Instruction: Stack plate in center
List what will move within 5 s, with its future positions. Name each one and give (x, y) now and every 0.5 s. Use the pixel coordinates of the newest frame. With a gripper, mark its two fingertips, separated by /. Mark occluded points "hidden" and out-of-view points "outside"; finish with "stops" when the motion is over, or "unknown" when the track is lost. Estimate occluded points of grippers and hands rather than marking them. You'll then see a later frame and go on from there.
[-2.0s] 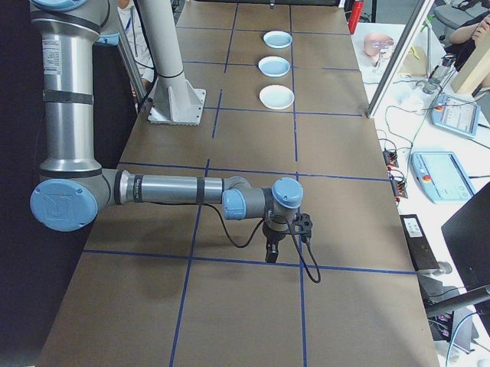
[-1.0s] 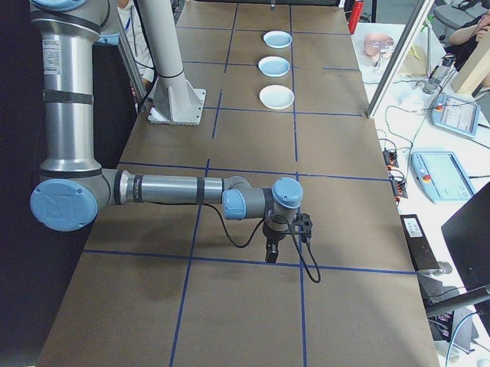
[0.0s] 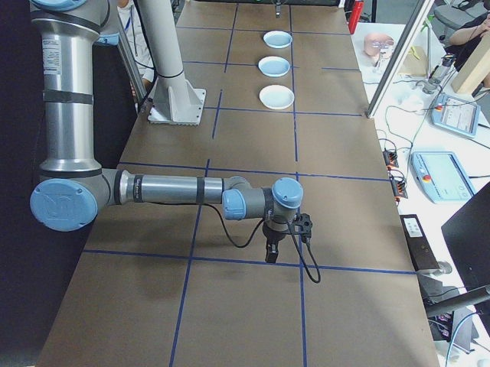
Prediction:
light blue plate: (277, 39) (277, 39) (277, 39) (277, 39) (277, 39) (278, 39) (279, 38) (280, 38) (279, 43) (276, 55) (275, 57)
right gripper: (278, 18)/(278, 15) (279, 27)/(279, 24) (280, 36)/(280, 33) (277, 37)/(277, 34) (276, 36)/(276, 34) (275, 35)/(275, 33) (276, 33)/(276, 32) (277, 32)/(277, 31) (277, 36)/(277, 35) (273, 48)/(273, 46) (273, 50)/(273, 49)

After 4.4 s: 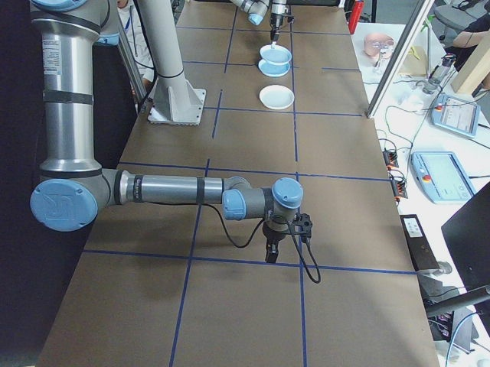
light blue plate: (276, 54) (275, 57) (275, 59) (275, 61) (274, 61) (274, 63) stops
right gripper: (273, 47)/(273, 46) (273, 50)/(273, 48) (273, 52)/(273, 51) (272, 54)/(272, 53) (271, 54)/(271, 53) (273, 56)/(273, 54) (276, 59)/(276, 56) (277, 64)/(277, 60) (274, 75)/(275, 72) (275, 82)/(275, 79) (275, 88)/(276, 86)

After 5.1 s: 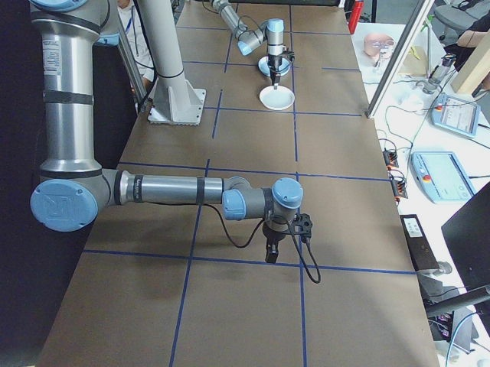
white plate: (276, 97) (278, 91) (279, 84) (280, 75) (281, 65) (280, 59) (277, 59) (275, 61) (274, 65) stops
right gripper: (276, 89)/(276, 87) (276, 82)/(276, 80) (276, 75)/(276, 74) (277, 67)/(277, 65) (279, 57)/(279, 56) (279, 52)/(279, 50) (277, 51)/(277, 50) (276, 51)/(276, 49) (276, 50)/(276, 47) (278, 46)/(278, 43) (279, 43)/(279, 40)

